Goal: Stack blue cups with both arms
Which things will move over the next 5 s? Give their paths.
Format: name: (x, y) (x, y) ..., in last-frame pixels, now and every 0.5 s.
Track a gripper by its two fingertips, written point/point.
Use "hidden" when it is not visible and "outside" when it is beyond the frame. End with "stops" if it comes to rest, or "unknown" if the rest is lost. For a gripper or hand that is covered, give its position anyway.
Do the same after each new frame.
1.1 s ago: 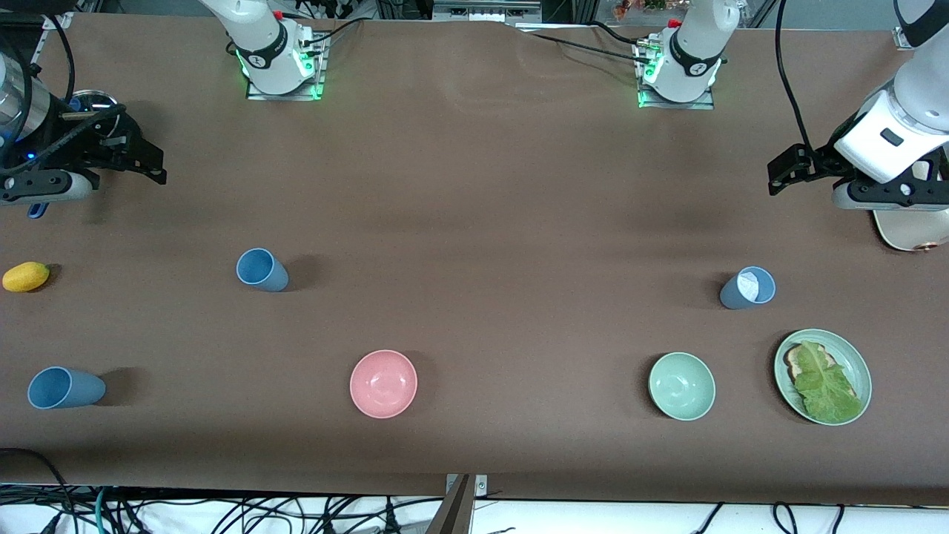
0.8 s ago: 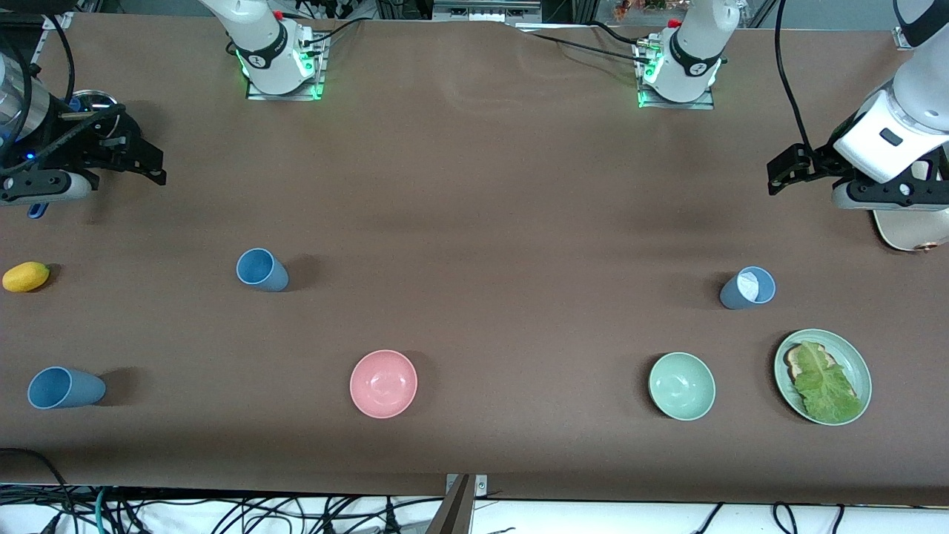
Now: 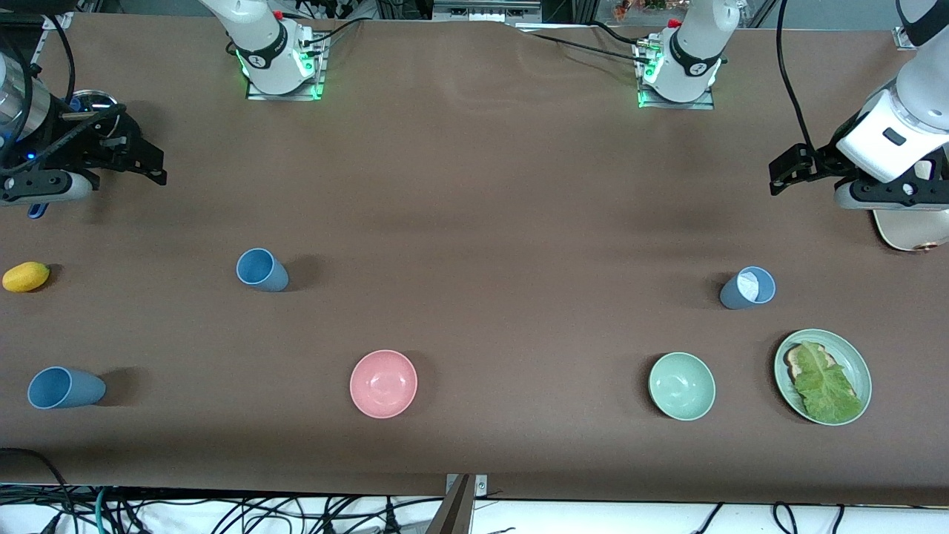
blue cup with white inside: (747, 288) (747, 288) (747, 288) (747, 288) (747, 288) (747, 288) (739, 287) (719, 286) (699, 285) (610, 268) (553, 255)
robot's left gripper: (775, 189)/(834, 190) (775, 189)/(835, 190) (777, 189)/(837, 190) (779, 189)/(839, 190) (768, 201)/(824, 201) (777, 265)/(824, 265) (759, 282)/(801, 284) (756, 282)/(769, 283) (740, 289)/(740, 289) (621, 266)/(621, 266) (556, 254)/(559, 254)
robot's right gripper: (101, 184)/(162, 180) (103, 185)/(164, 181) (105, 185)/(165, 181) (105, 185)/(165, 181) (111, 187)/(170, 183) (166, 234)/(216, 230) (190, 252)/(234, 248) (207, 261)/(249, 257) (214, 271)/(254, 266) (229, 270)/(250, 268) (233, 270)/(235, 270)

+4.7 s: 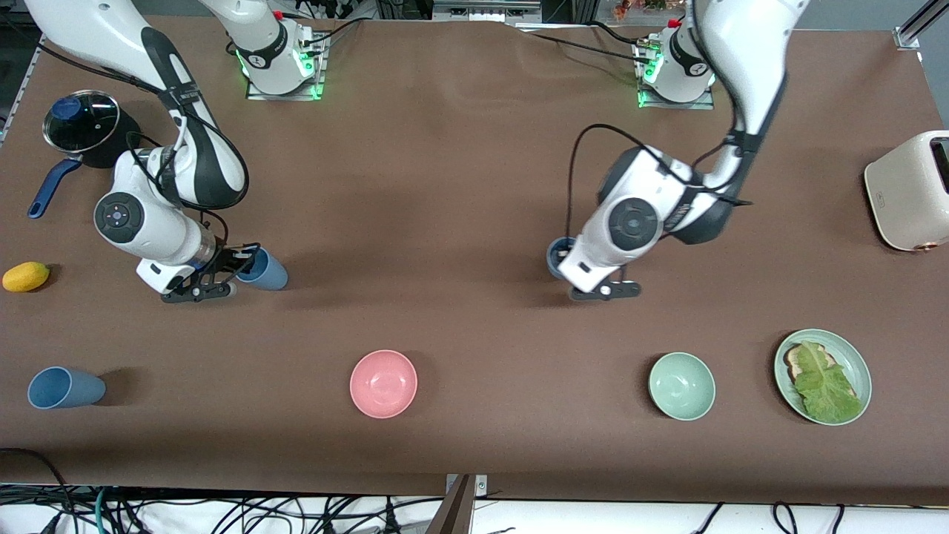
blue cup: (261, 268) (249, 270) (322, 256) (431, 232) (520, 215) (546, 218) (549, 230) (550, 240) stops
blue cup with white inside: (565, 258) (546, 254) stops
robot's left gripper: (581, 257)/(582, 257) (552, 259)/(566, 257) (599, 246)/(647, 242) (727, 237)/(779, 241) (781, 226)/(841, 226) (774, 196)/(832, 196) stops
robot's right gripper: (235, 271)/(245, 270) (228, 273)/(231, 273) (285, 262)/(288, 261) (411, 230)/(413, 230) (511, 206)/(513, 206) (528, 208)/(530, 208) (531, 225)/(533, 226) (530, 233)/(532, 234) (521, 232)/(533, 235) (481, 232)/(518, 241) (341, 239)/(395, 240)

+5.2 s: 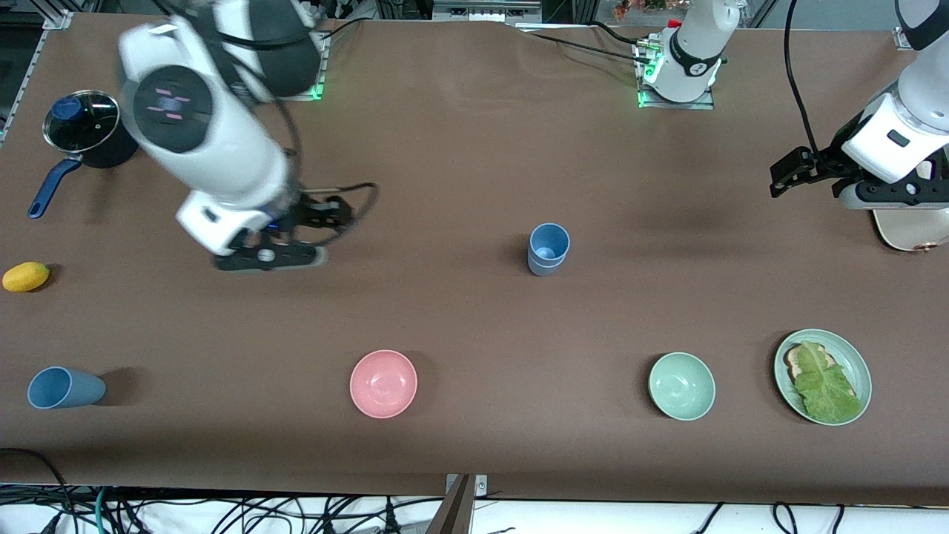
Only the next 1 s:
robot's right gripper: (280, 233)/(337, 230) (155, 182)/(212, 179) (126, 183)/(184, 181)

